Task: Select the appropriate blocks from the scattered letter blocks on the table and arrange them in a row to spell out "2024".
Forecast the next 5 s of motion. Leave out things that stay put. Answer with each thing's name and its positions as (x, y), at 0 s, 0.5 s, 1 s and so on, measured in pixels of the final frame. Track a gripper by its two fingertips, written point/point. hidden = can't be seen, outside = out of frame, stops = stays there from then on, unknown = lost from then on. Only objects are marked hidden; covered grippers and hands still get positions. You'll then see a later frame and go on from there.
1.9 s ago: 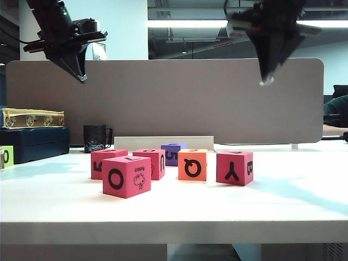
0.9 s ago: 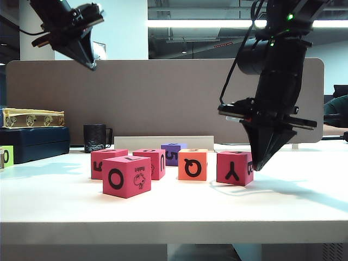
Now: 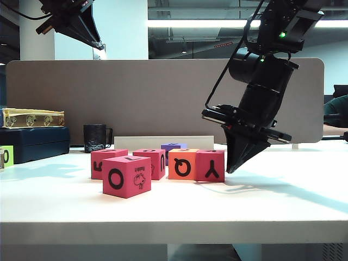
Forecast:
pink block with letter Y: (210, 166) (202, 165) (200, 165) (200, 165) (200, 165) (203, 165) (207, 165) stops
orange block with letter Q: (183, 164) (175, 164) (173, 164) (173, 164) (173, 164) (176, 164) (180, 164) stops
pink block with number 5: (109, 164) (109, 164) (109, 164) (109, 164) (109, 164) (115, 164) (125, 164) stops
robot's left gripper: (102, 50)/(102, 50) (101, 51)/(102, 51) (96, 54)/(97, 53) (72, 102)/(73, 101) (77, 152)/(78, 151) (101, 168)/(102, 167) (105, 169)/(106, 169) (107, 107)/(108, 107) (113, 58)/(113, 58) (106, 21)/(107, 21) (103, 14)/(103, 13)
robot's right gripper: (229, 175)/(229, 175) (219, 171)/(219, 171) (230, 160)/(230, 160) (184, 81)/(184, 81) (154, 69)/(154, 69) (155, 70)/(155, 70) (156, 71)/(156, 71) (182, 55)/(182, 55) (223, 31)/(223, 31) (270, 6)/(270, 6) (322, 18)/(322, 18)

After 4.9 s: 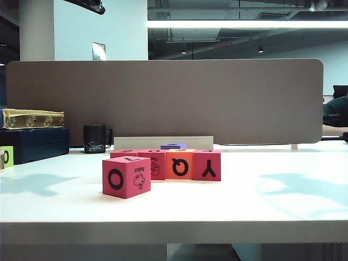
robot's left gripper: (103, 13)/(103, 13) (96, 44)/(97, 43) (84, 61)/(85, 61) (74, 71)/(75, 71) (74, 72)/(75, 71) outside outside outside stops
robot's right gripper: (317, 13)/(317, 13) (295, 64)/(295, 64) (232, 87)/(232, 87) (228, 92)/(228, 92) (234, 99)/(234, 99) (234, 99)/(234, 99) (235, 100)/(235, 100) (235, 100)/(235, 100) (235, 100)/(235, 100) (235, 100)/(235, 100) (275, 64)/(275, 64)

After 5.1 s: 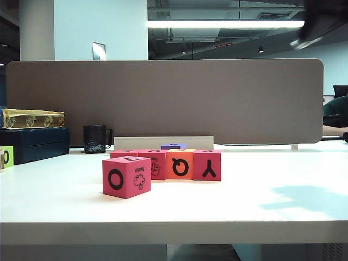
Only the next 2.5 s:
robot's right gripper: (295, 49)/(295, 49) outside outside outside outside outside

